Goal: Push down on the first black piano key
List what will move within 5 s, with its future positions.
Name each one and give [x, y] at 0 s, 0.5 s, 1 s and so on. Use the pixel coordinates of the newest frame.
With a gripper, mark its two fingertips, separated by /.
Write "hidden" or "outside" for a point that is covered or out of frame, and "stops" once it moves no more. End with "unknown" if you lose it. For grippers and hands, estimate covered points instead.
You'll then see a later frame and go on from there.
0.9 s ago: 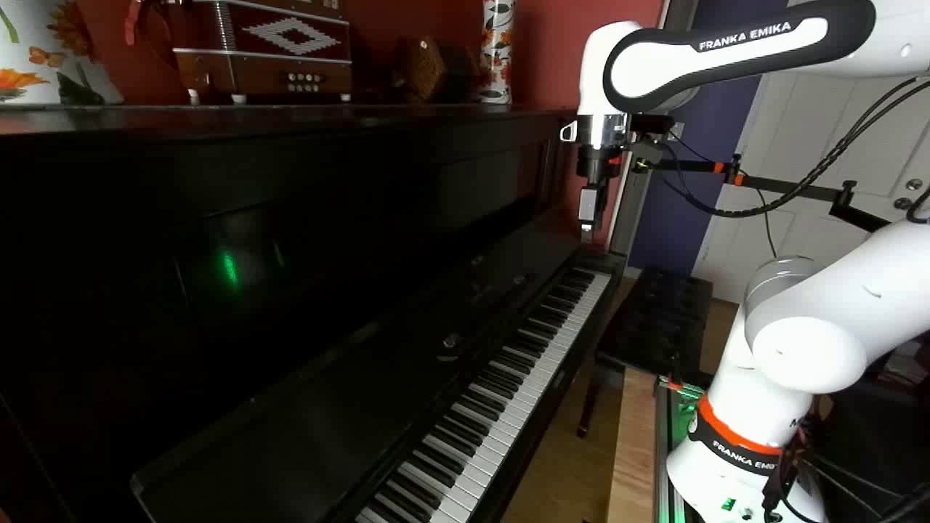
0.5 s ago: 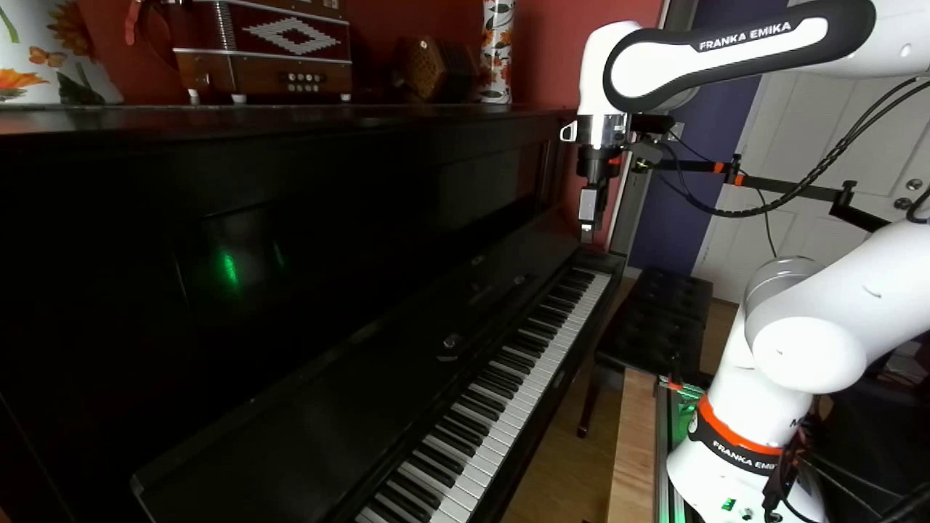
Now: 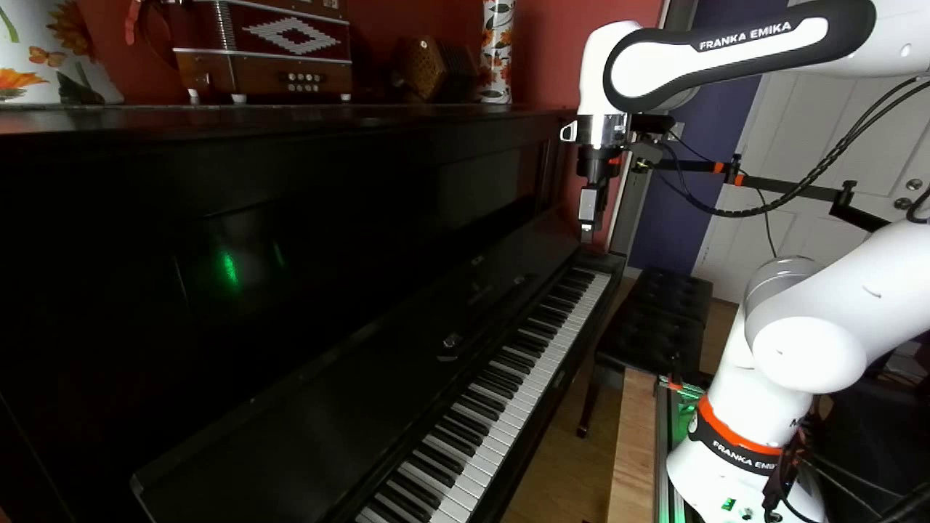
gripper: [596, 230]/[587, 243] [595, 230]/[587, 243] [569, 249]/[572, 267] [540, 306]/[567, 338] [495, 381]/[544, 435] [490, 384]/[540, 439] [459, 406]/[508, 468] [384, 500]/outside outside outside outside

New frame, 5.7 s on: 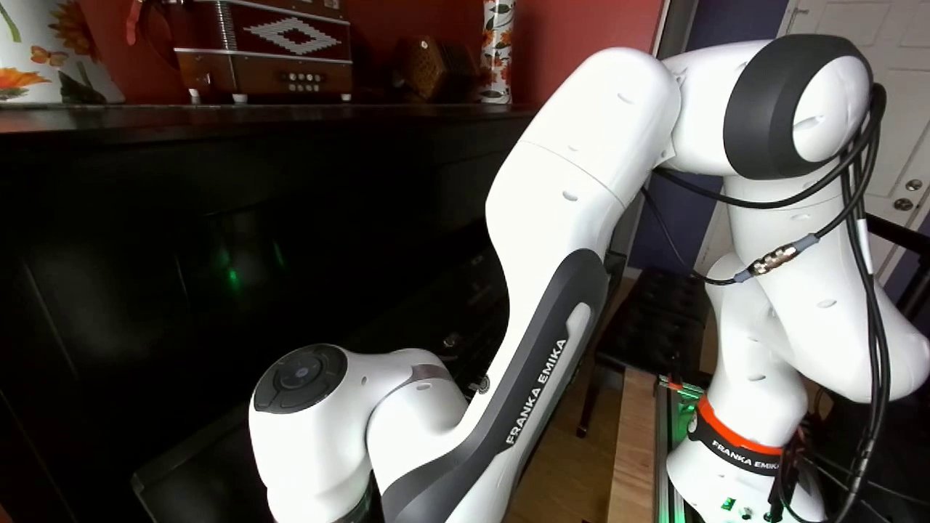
gripper: outside outside outside outside outside outside outside outside [384, 497]/outside [456, 423]/[466, 506] [509, 359]/[529, 440]

